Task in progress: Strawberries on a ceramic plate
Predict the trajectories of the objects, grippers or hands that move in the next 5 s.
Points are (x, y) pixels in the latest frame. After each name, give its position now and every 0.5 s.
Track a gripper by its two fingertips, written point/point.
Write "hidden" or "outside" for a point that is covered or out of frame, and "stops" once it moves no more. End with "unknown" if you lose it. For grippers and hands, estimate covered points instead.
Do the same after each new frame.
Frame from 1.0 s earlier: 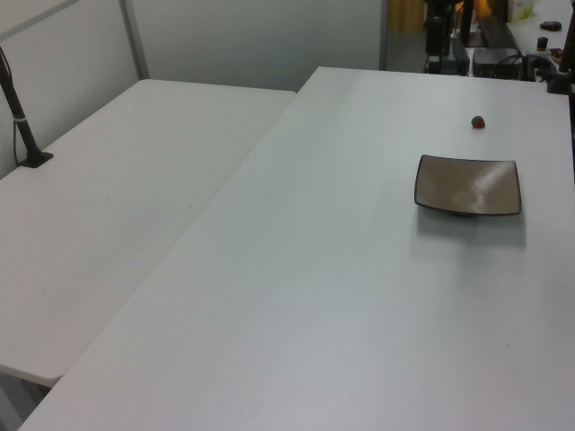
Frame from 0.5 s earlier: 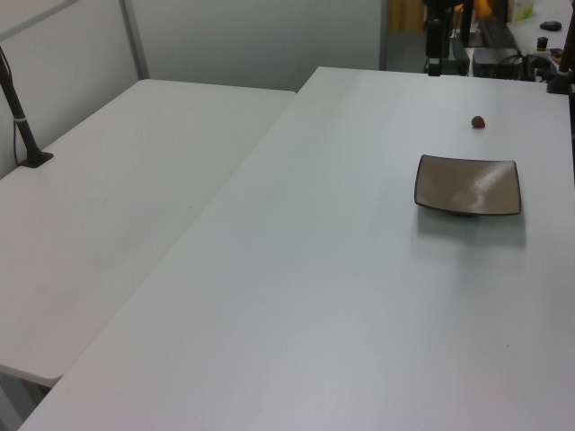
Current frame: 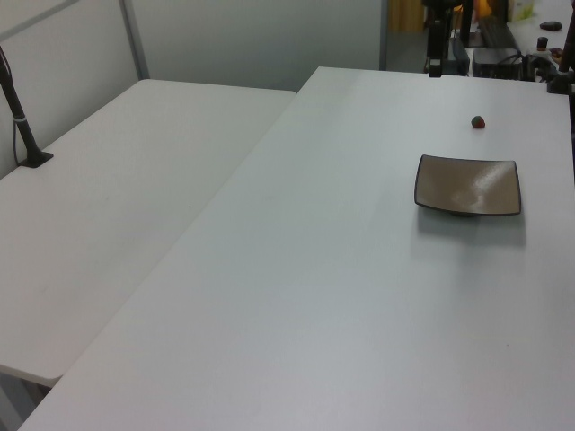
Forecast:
red strawberry: (478, 122) (478, 122) (478, 122) (478, 122) (478, 122) (478, 122) (478, 122) (478, 122) (479, 123) (485, 103) (480, 85)
gripper: (442, 60)/(436, 78) (446, 51)/(447, 67) (451, 51)/(454, 66) (454, 53)/(465, 66) (453, 81)/(463, 96) (459, 106)/(469, 122) (470, 115)/(481, 132) (474, 120)/(486, 133) (480, 124)/(485, 129) (486, 104)/(491, 109) (482, 86)/(487, 91)

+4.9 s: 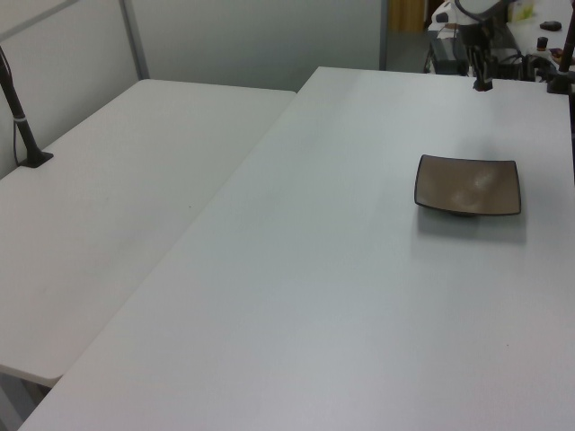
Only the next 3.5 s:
red strawberry: (481, 85) (477, 85) (464, 115) (456, 160) (454, 188) (455, 192) stops
gripper: (483, 87)/(488, 92) (479, 86)/(484, 90) (468, 113)/(470, 118) (462, 163)/(463, 169) (458, 191)/(459, 198) (453, 178)/(454, 196) (440, 104)/(439, 124) (453, 68)/(449, 86)

